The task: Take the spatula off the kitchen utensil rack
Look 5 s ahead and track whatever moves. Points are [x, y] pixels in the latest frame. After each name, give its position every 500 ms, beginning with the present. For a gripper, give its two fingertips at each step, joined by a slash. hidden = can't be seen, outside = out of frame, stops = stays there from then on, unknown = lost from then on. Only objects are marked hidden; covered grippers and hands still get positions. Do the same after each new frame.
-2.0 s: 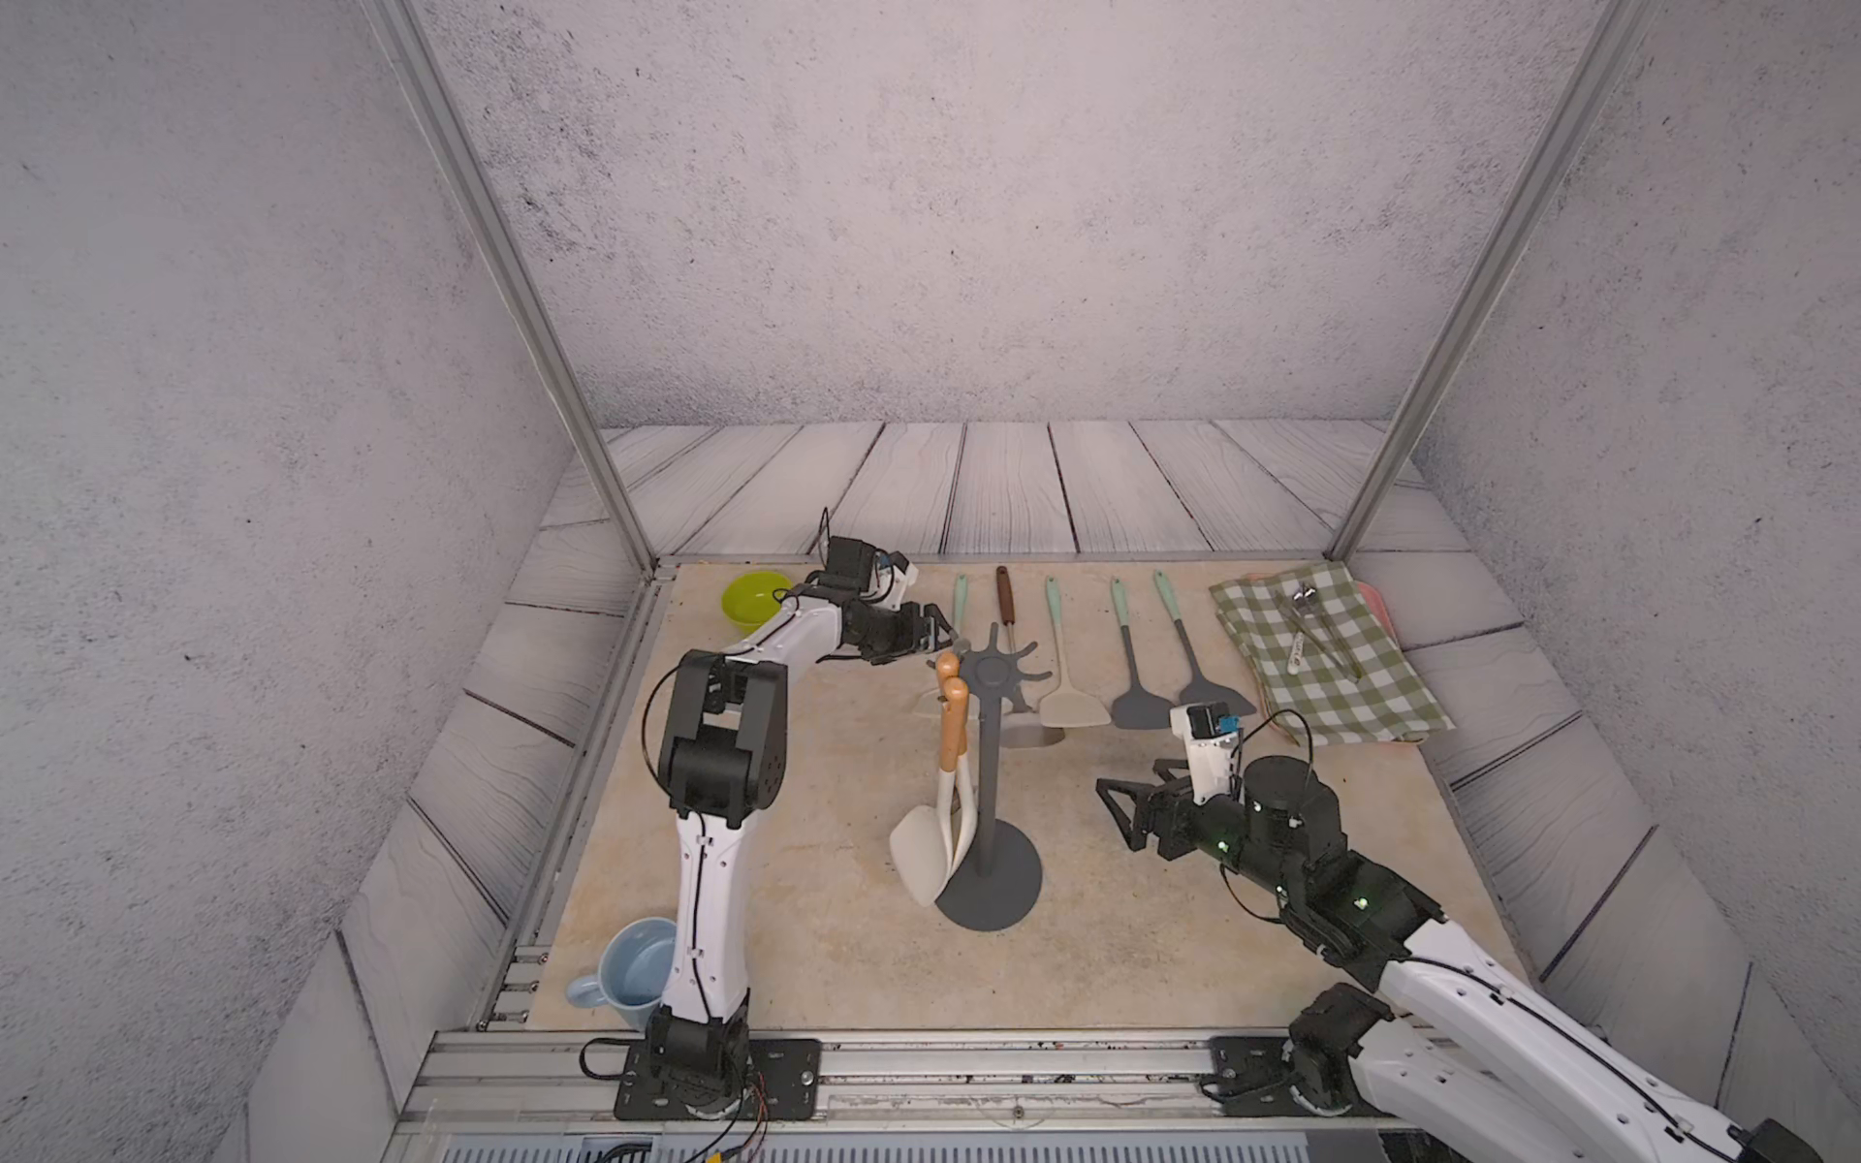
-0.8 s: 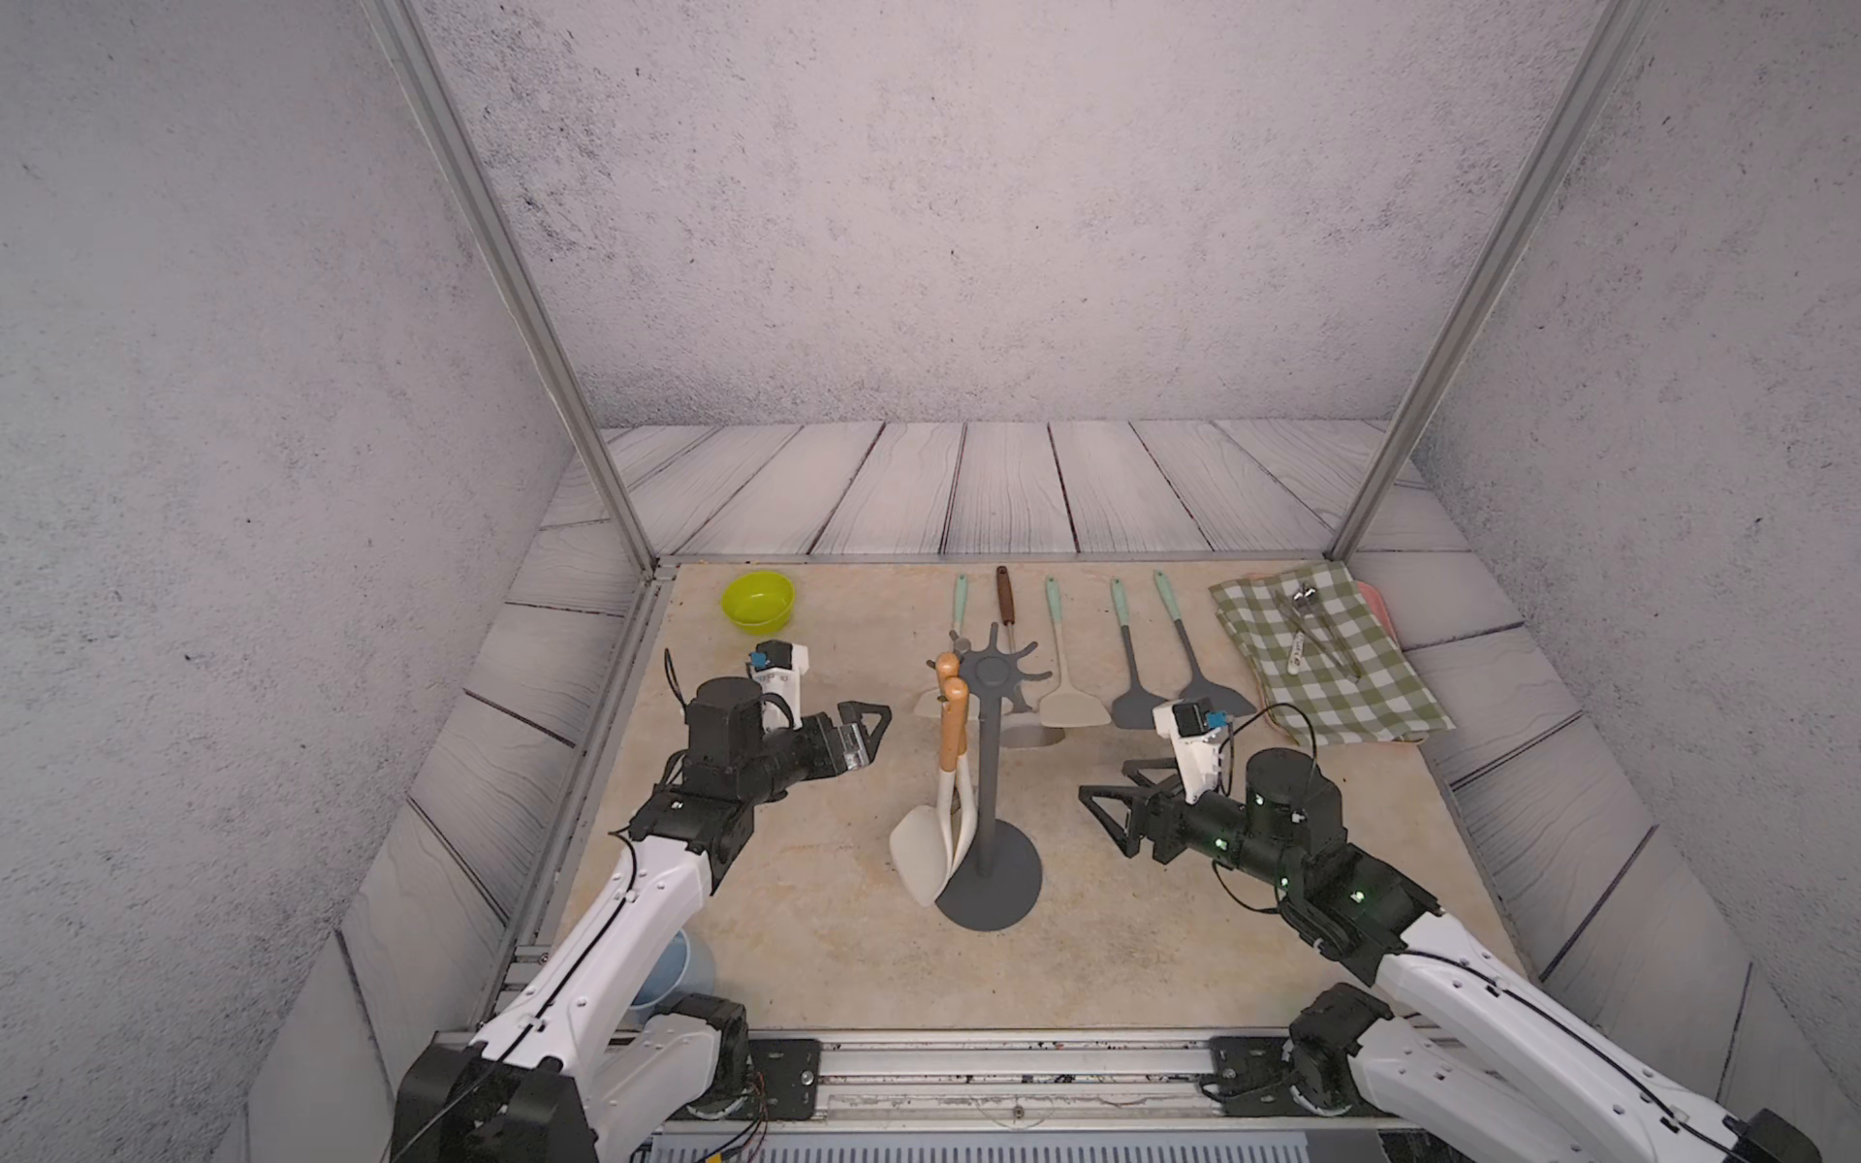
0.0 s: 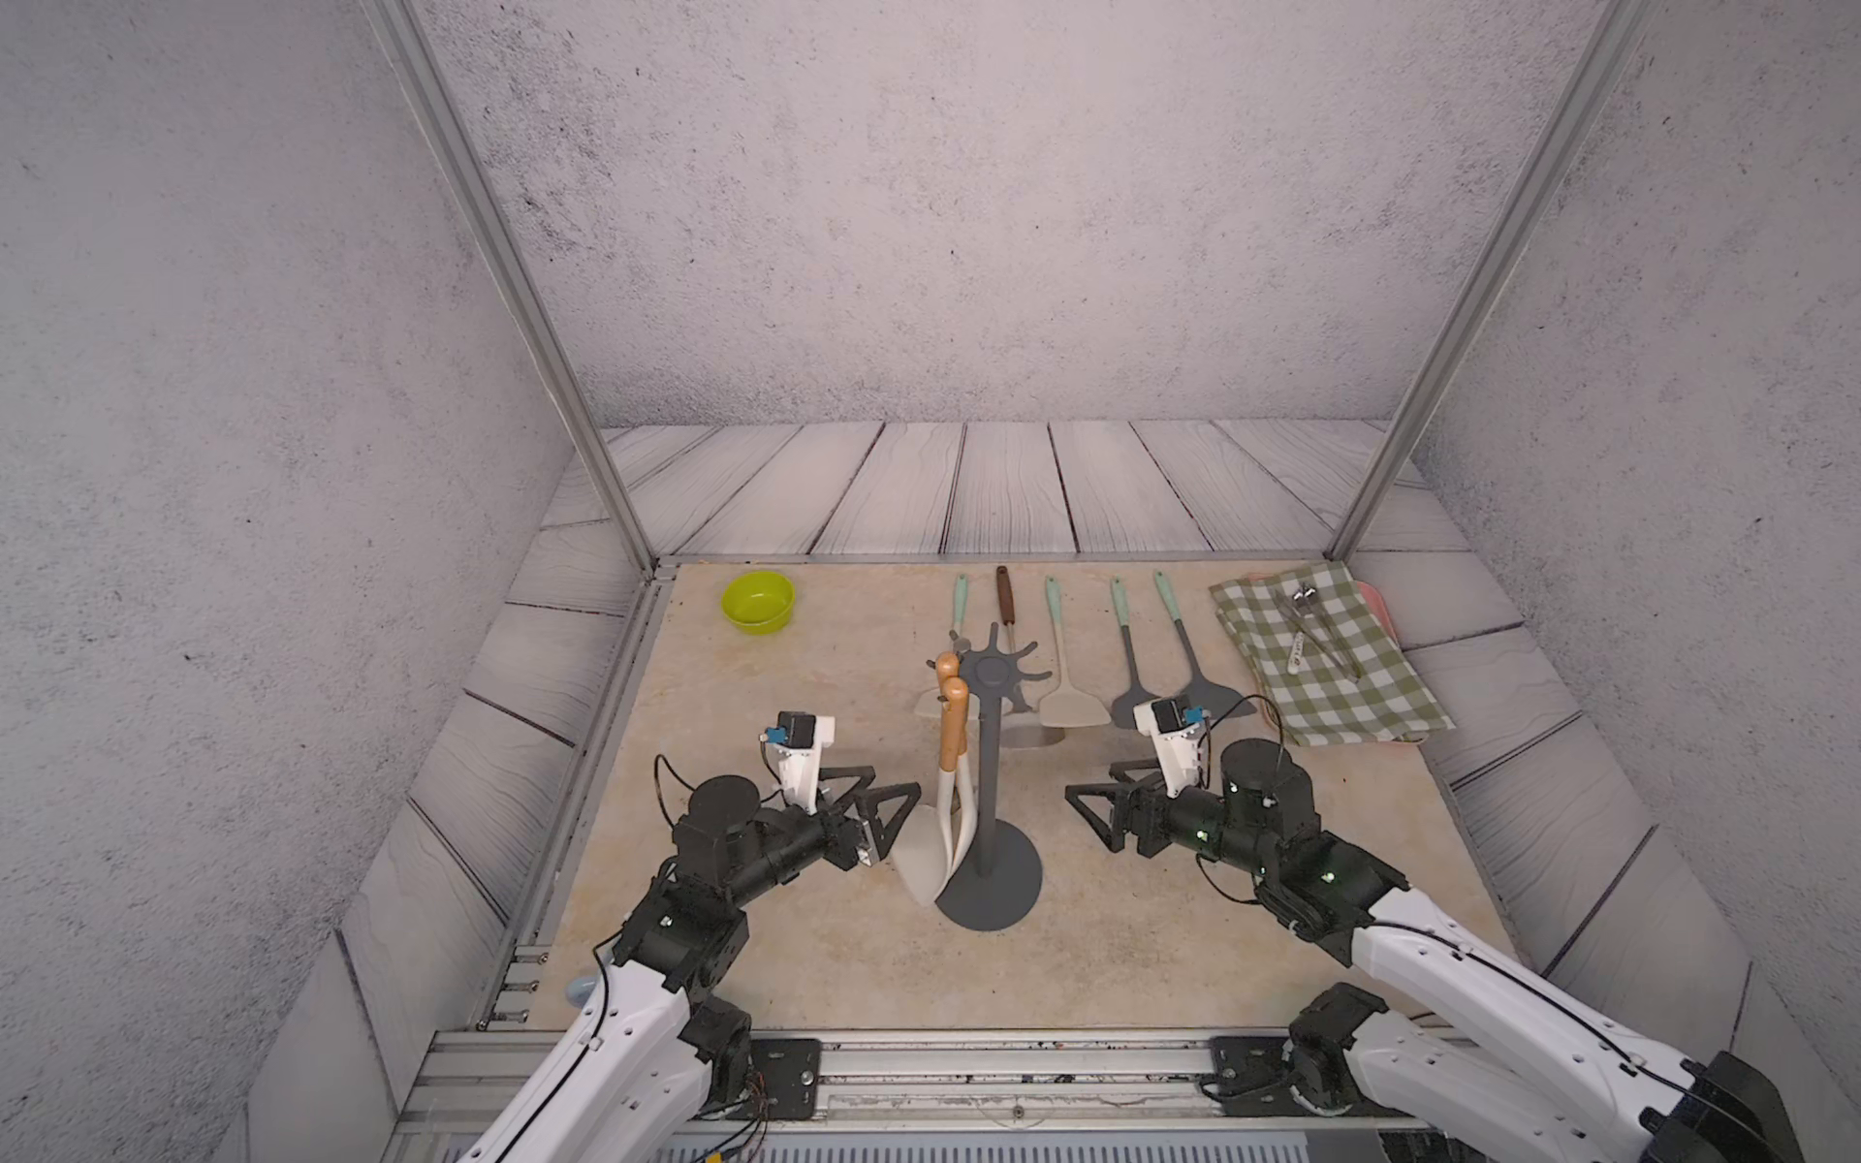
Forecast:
cream spatula with wooden handle: [936, 800] [936, 800] [938, 800] [939, 800] [936, 808] [923, 814] [880, 799] [850, 747] [832, 680] [846, 651] [865, 654]
robot's left gripper: [874, 772]/[918, 789] [893, 784]/[927, 819] [924, 780]/[952, 812] [946, 793]/[960, 811] [945, 809]/[953, 820] [933, 814]/[942, 825] [884, 802]/[895, 810] [856, 751]/[870, 754] [834, 682]/[848, 683] [850, 651]/[861, 650] [869, 653]/[880, 652]
robot's right gripper: [1068, 792]/[1110, 771] [1065, 792]/[1108, 771] [1065, 791]/[1108, 770] [1065, 791]/[1107, 770] [1065, 792]/[1107, 770] [1065, 791]/[1106, 769] [1065, 791]/[1106, 769] [1078, 788]/[1127, 767] [1095, 786]/[1151, 763] stops

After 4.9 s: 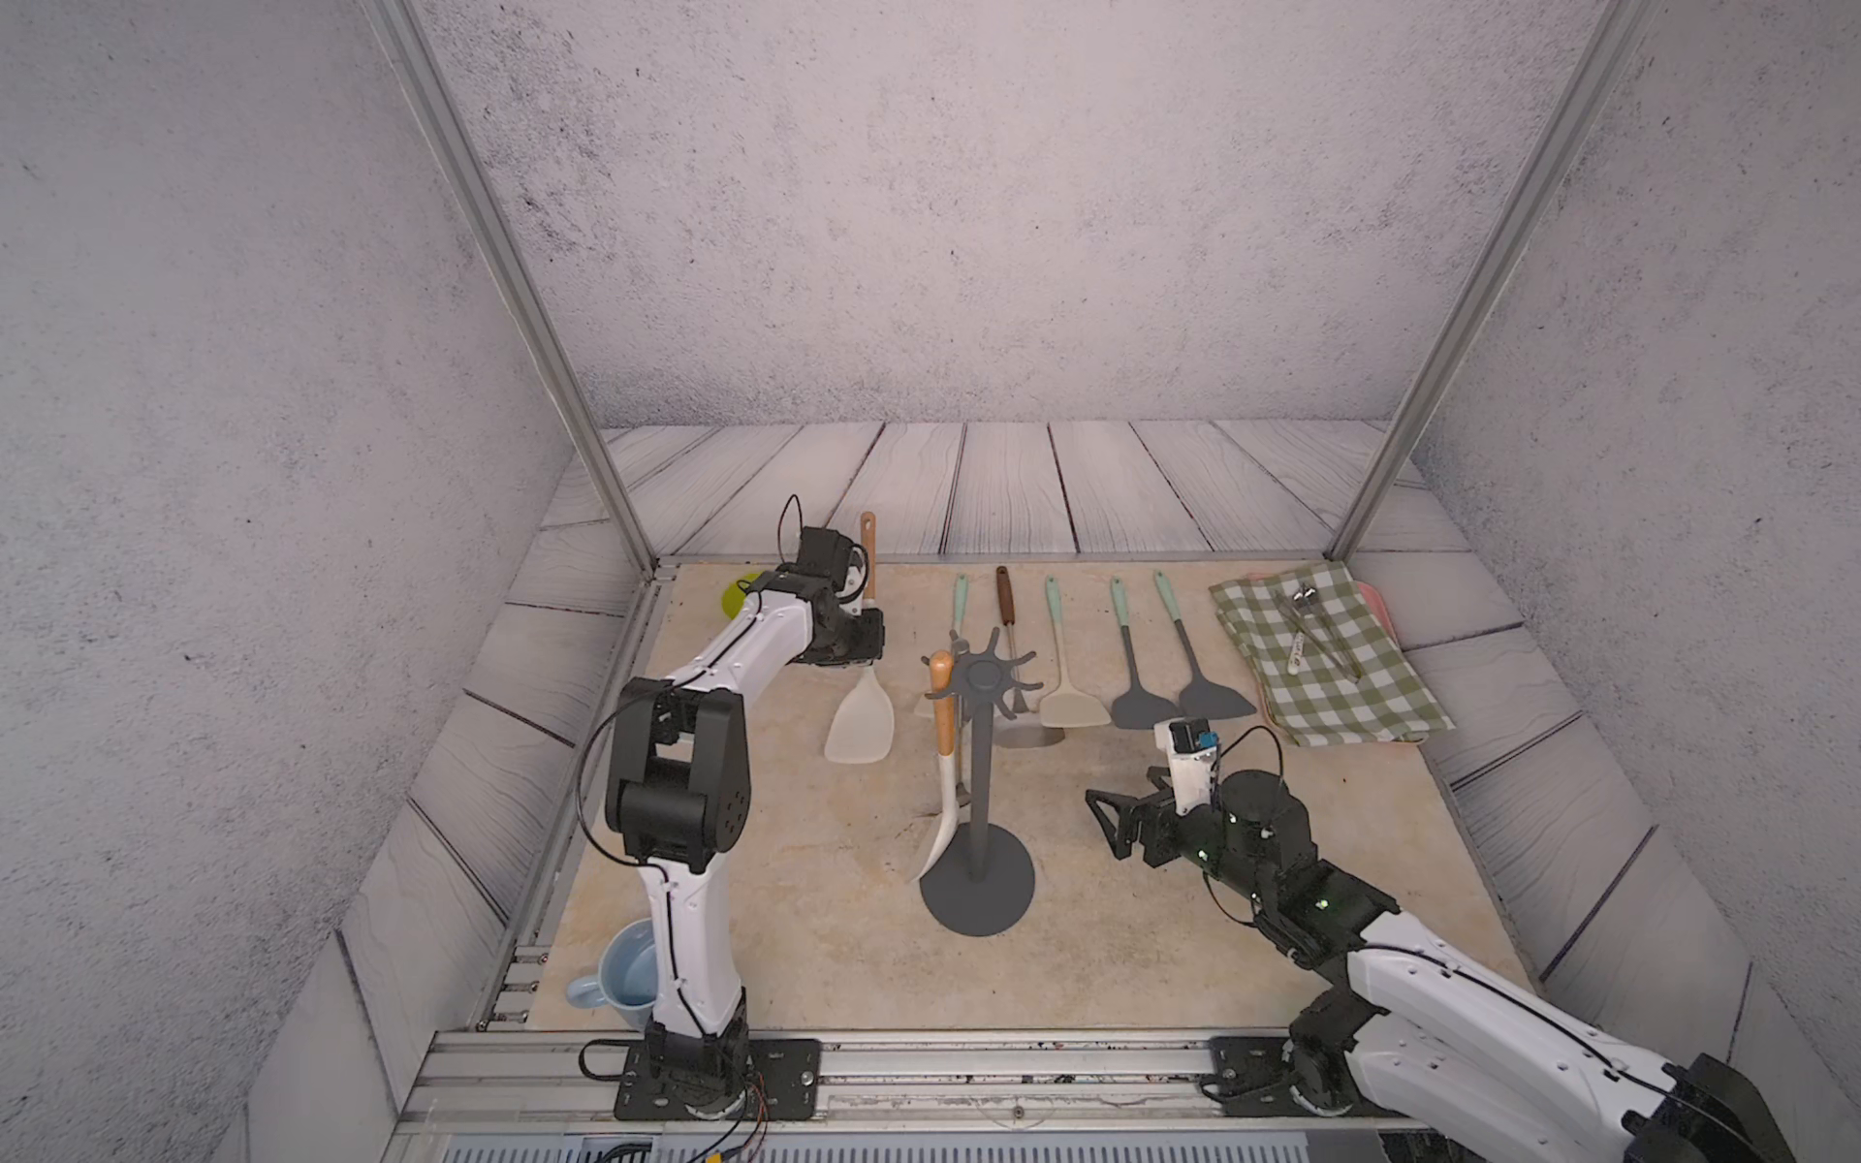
robot's left gripper: [867, 653]/[878, 652] [876, 654]/[886, 653] [884, 662]/[894, 661] [893, 663]/[903, 662] [888, 666]/[911, 663] [862, 639]/[899, 637] [827, 662]/[880, 657] [790, 624]/[863, 616] [772, 600]/[833, 593] [779, 611]/[823, 605] [785, 626]/[794, 625]

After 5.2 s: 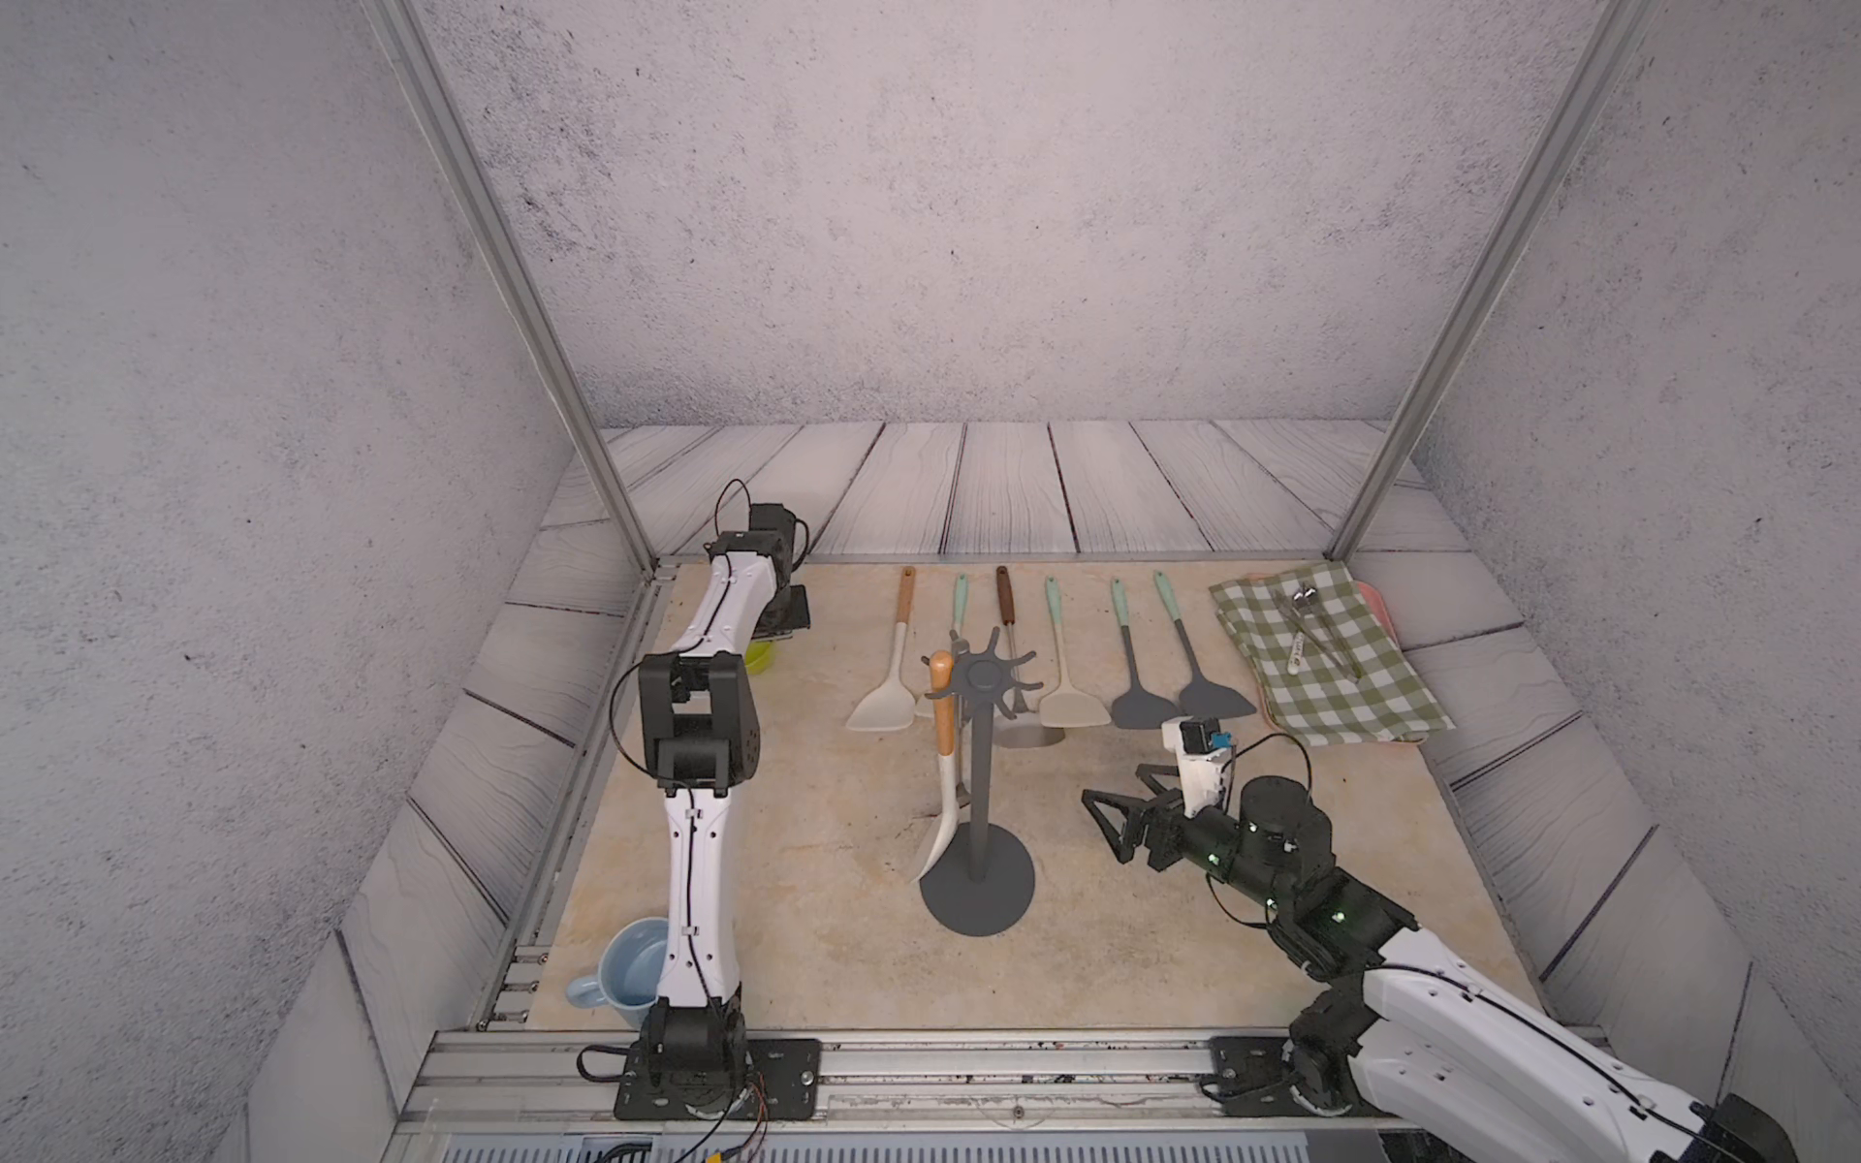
lime green bowl: [741, 643] [672, 758] [651, 812] stops
robot's left gripper: [773, 637]/[778, 637] [699, 754]/[704, 752] [680, 790]/[700, 780] [681, 755]/[724, 729] [714, 721]/[783, 684] [827, 729]/[882, 722] [882, 744]/[921, 769] [923, 752]/[946, 793] [943, 755]/[959, 786] [962, 767]/[969, 787] [964, 779]/[968, 791]
robot's right gripper: [1085, 795]/[1137, 772] [1086, 794]/[1137, 771] [1084, 796]/[1136, 772] [1084, 797]/[1136, 774] [1085, 791]/[1136, 765] [1063, 762]/[1115, 738] [1059, 780]/[1113, 762] [1062, 790]/[1111, 769] [1051, 796]/[1093, 771] stops

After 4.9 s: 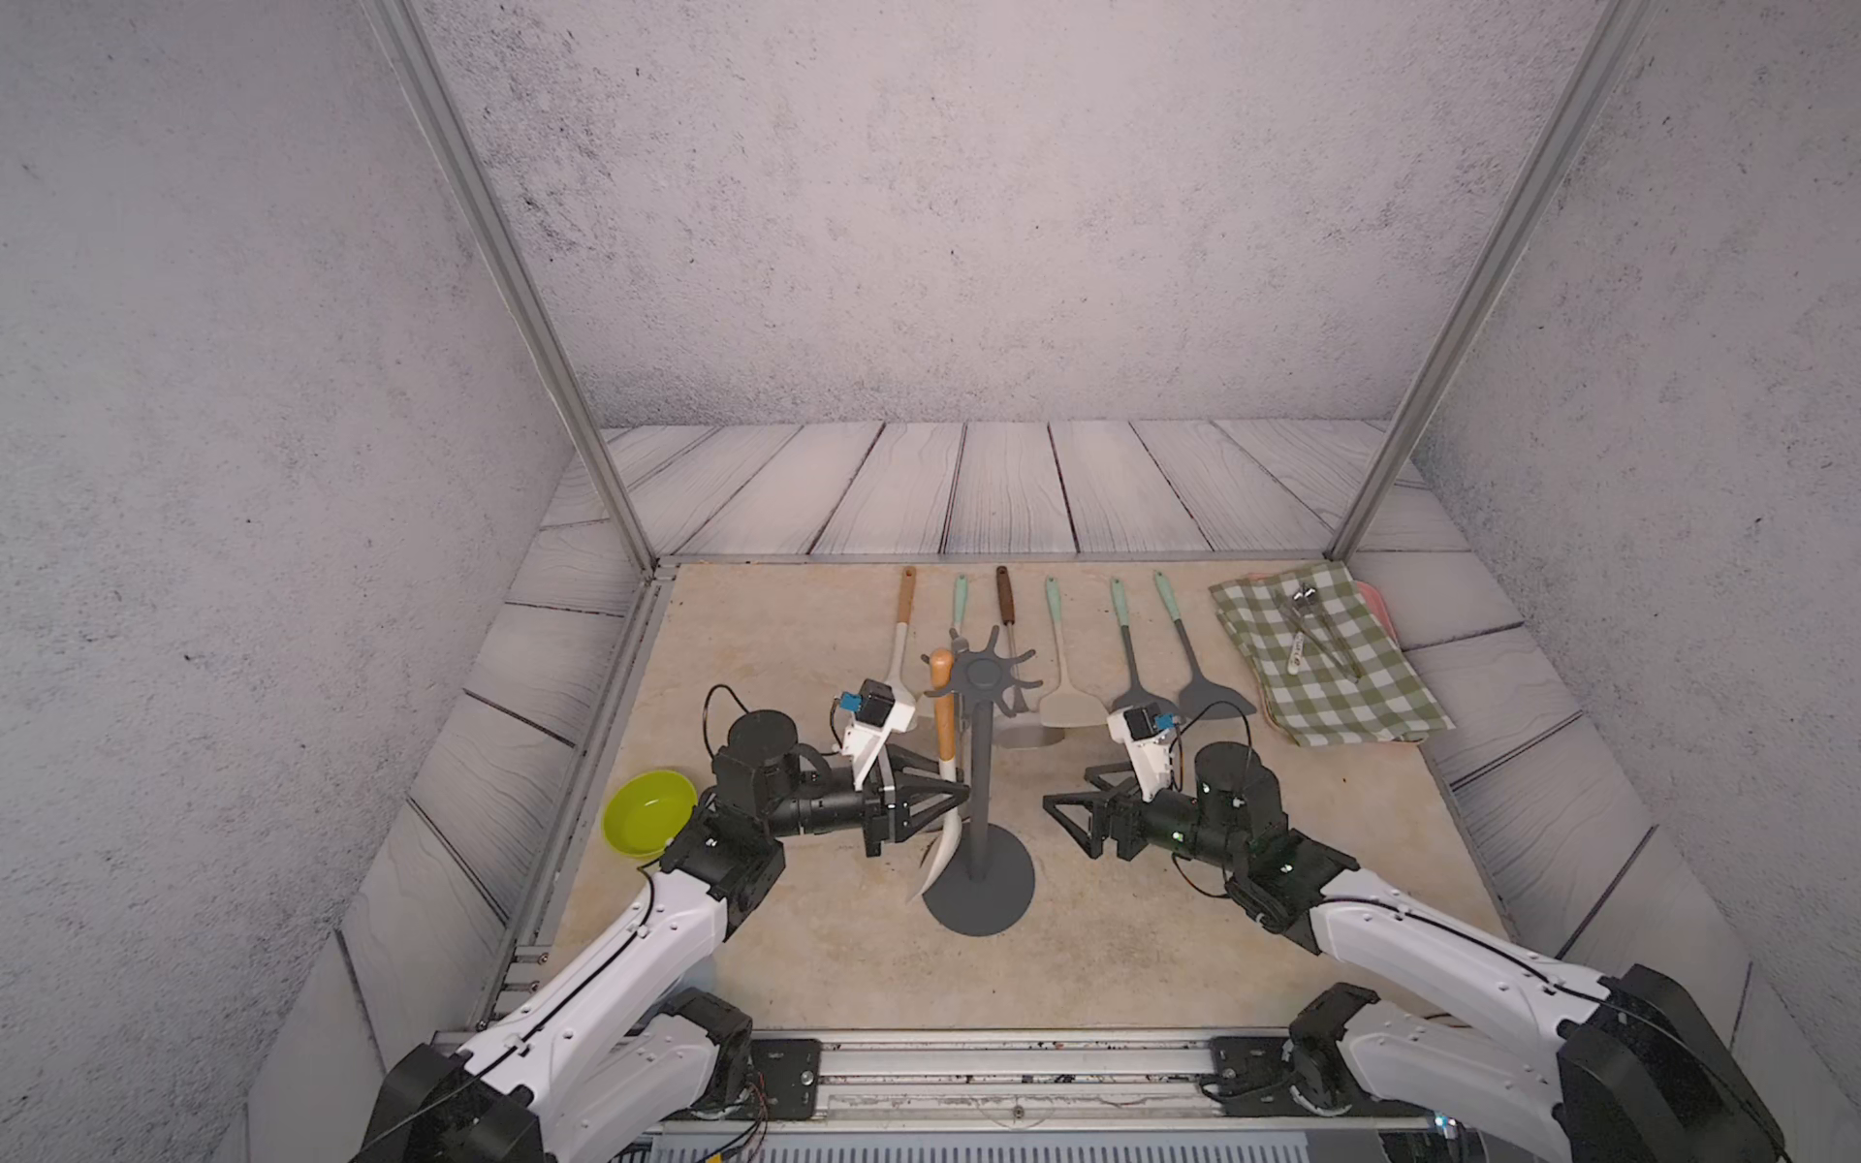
cream slotted spatula with wooden handle: [942, 770] [942, 775] [921, 765] [874, 748] [836, 693] [814, 656] [814, 663] [820, 666] stops
robot's left gripper: [963, 776]/[968, 791] [965, 786]/[969, 797] [938, 771]/[945, 781] [883, 739]/[895, 745] [844, 674]/[857, 676] [818, 632]/[831, 633] [814, 641]/[826, 641] [816, 645]/[827, 646] [823, 651]/[833, 652] [830, 652]/[841, 653] [835, 649]/[856, 650]
robot's right gripper: [1045, 802]/[1085, 776] [1044, 802]/[1083, 774] [1044, 802]/[1083, 774] [1060, 788]/[1106, 759] [1078, 784]/[1134, 763] [1092, 778]/[1150, 757] [1100, 776]/[1161, 757] [1095, 780]/[1157, 763] stops

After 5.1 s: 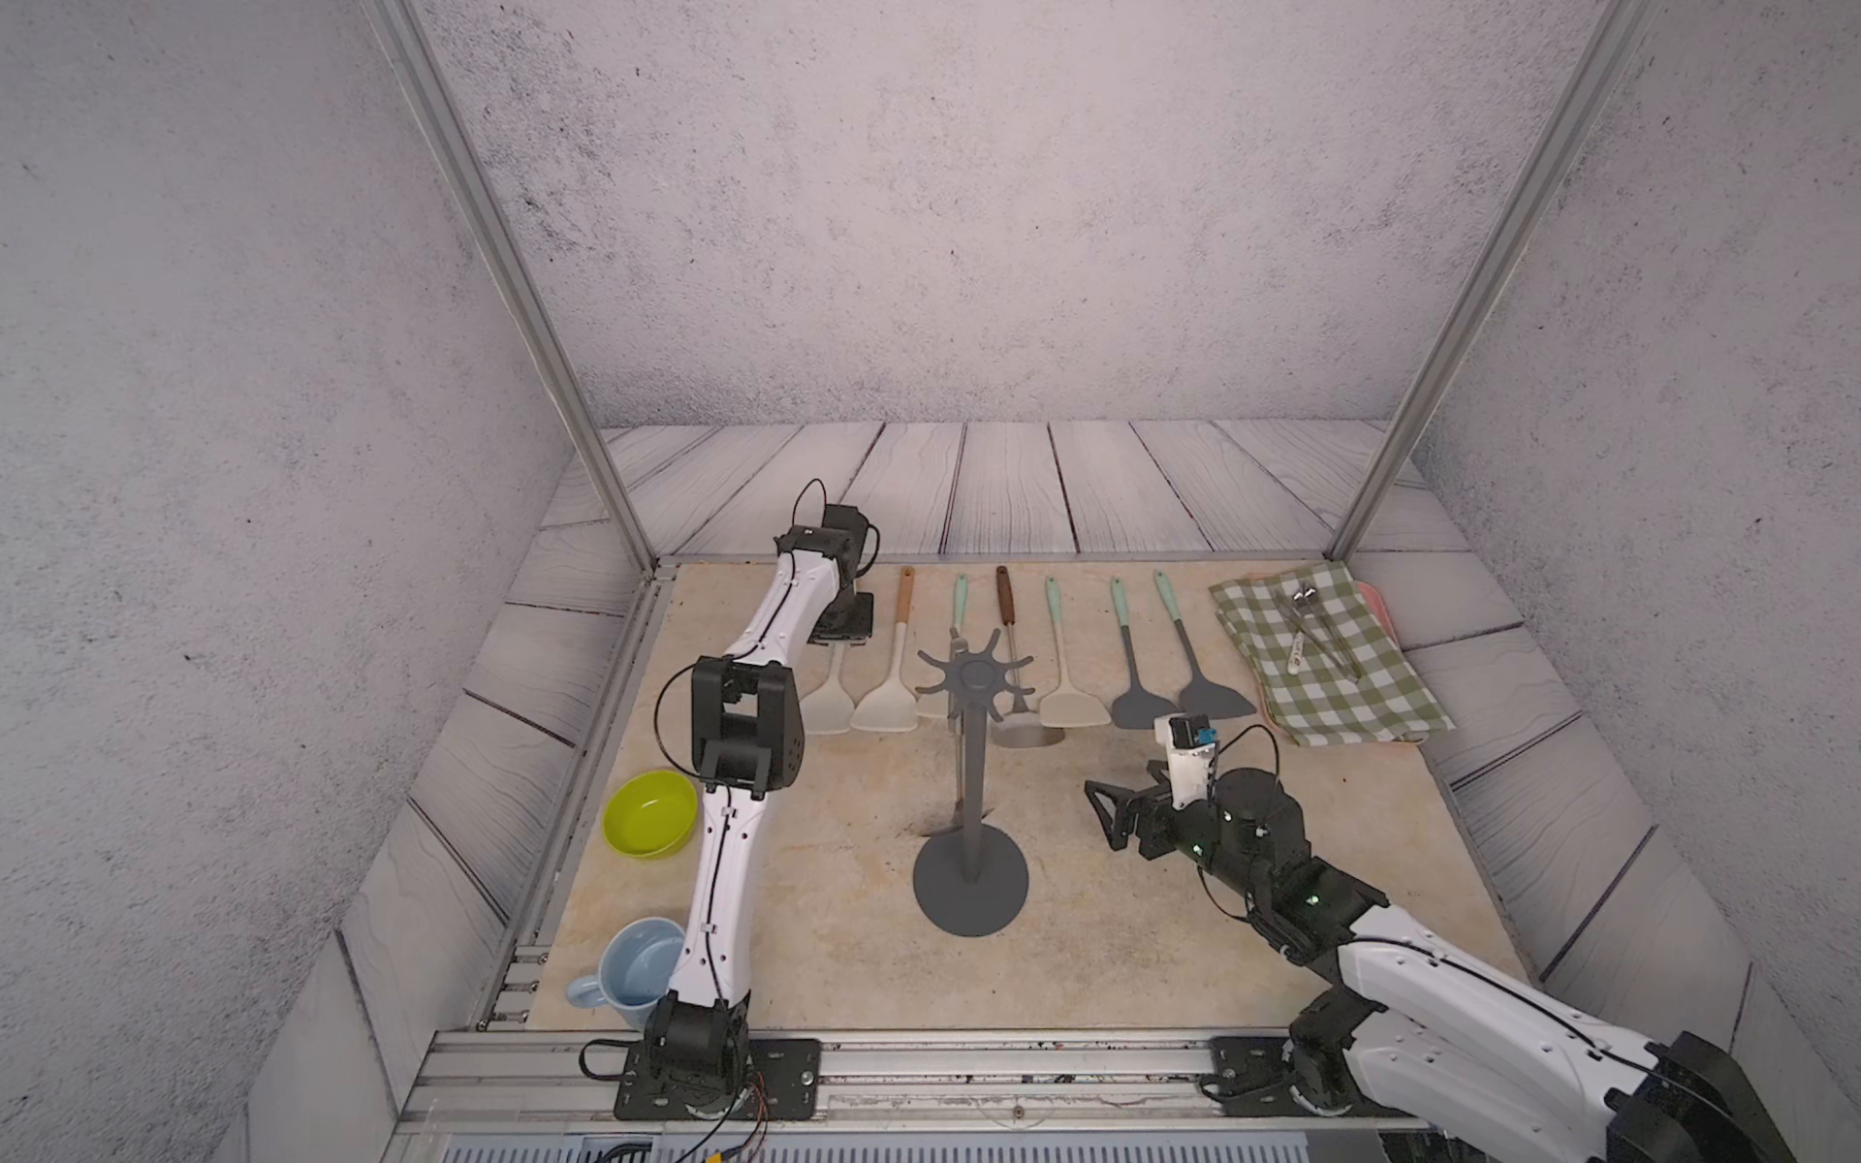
gray utensil rack: [971, 797] [971, 797] [971, 797] [971, 797] [972, 796] [973, 792] [986, 782] [1015, 776] [1029, 776] stops
steel spatula: [954, 739] [954, 739] [954, 739] [954, 739] [953, 739] [952, 739] [960, 733] [992, 730] [1015, 730] stops
robot's left gripper: [830, 641]/[856, 642] [780, 632]/[833, 626] [752, 689]/[829, 668] [812, 746]/[880, 735] [818, 734]/[885, 730] [822, 732]/[890, 728] [830, 731]/[896, 730] [842, 730]/[907, 733] [902, 733]/[959, 758] [929, 746]/[982, 781] [927, 742]/[981, 778]
robot's right gripper: [1087, 786]/[1147, 767] [1084, 788]/[1142, 766] [1080, 791]/[1136, 765] [1028, 814]/[1081, 769] [977, 839]/[1029, 789] [959, 832]/[1008, 792] [982, 818]/[1035, 783] [1008, 812]/[1066, 781] [1023, 838]/[1087, 795] stops

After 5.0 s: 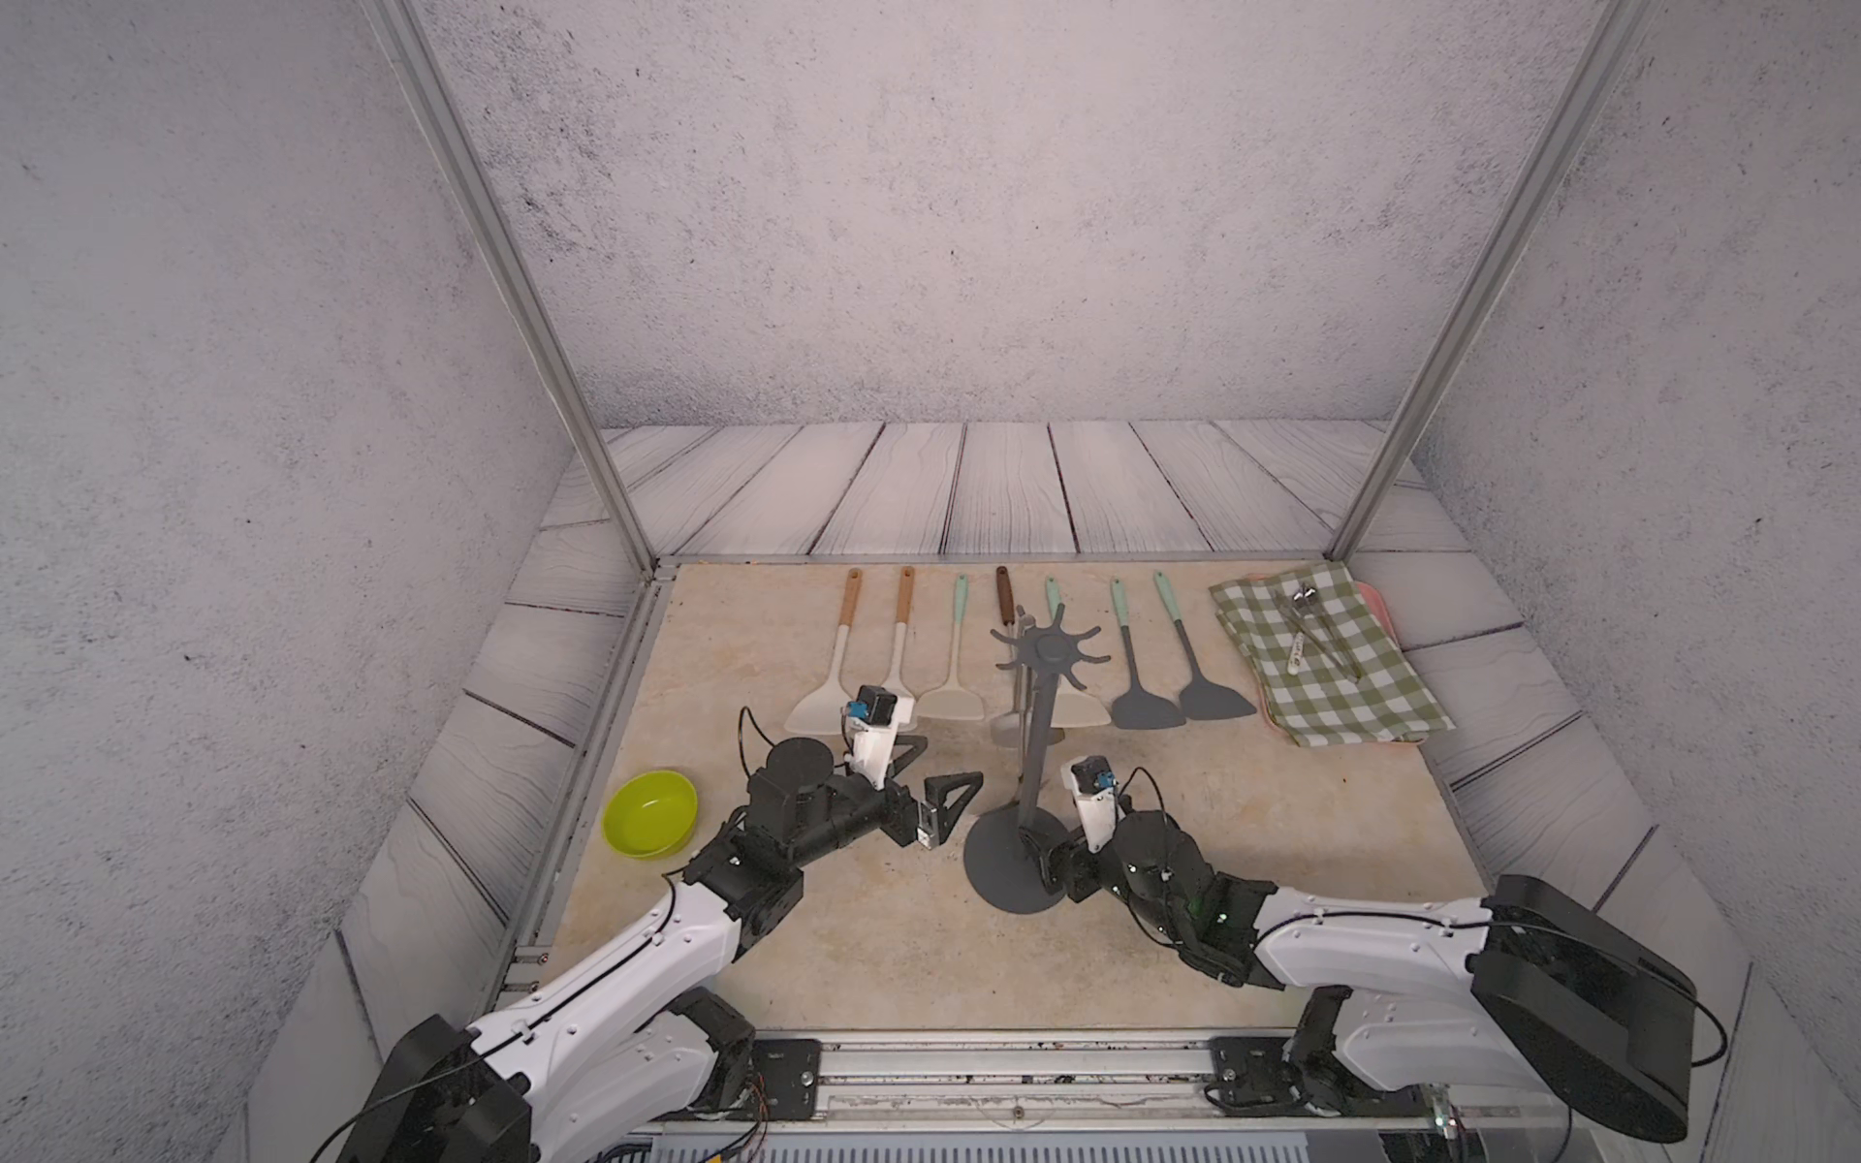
gray utensil rack: [1029, 770] [1047, 760] [1076, 749] stops
steel spatula: [1021, 730] [1027, 730] [1049, 735] [1061, 739] [1061, 739] [1061, 739] [1059, 739] [1058, 741] [1056, 751] [1035, 755] [1010, 756]
robot's left gripper: [927, 742]/[981, 778] [926, 741]/[980, 776] [933, 744]/[986, 782] [948, 748]/[1000, 790] [967, 741]/[1016, 791] [987, 718]/[1035, 772] [1050, 691]/[1076, 735] [1077, 710]/[1085, 733] [1080, 722]/[1082, 729] [1061, 727]/[1064, 734] [1027, 718]/[1032, 725]
robot's right gripper: [1023, 829]/[1076, 799] [1036, 810]/[1089, 783] [1074, 793]/[1133, 774] [1085, 781]/[1149, 759] [1088, 796]/[1149, 782] [1125, 814]/[1187, 799] [1122, 807]/[1180, 793] stops

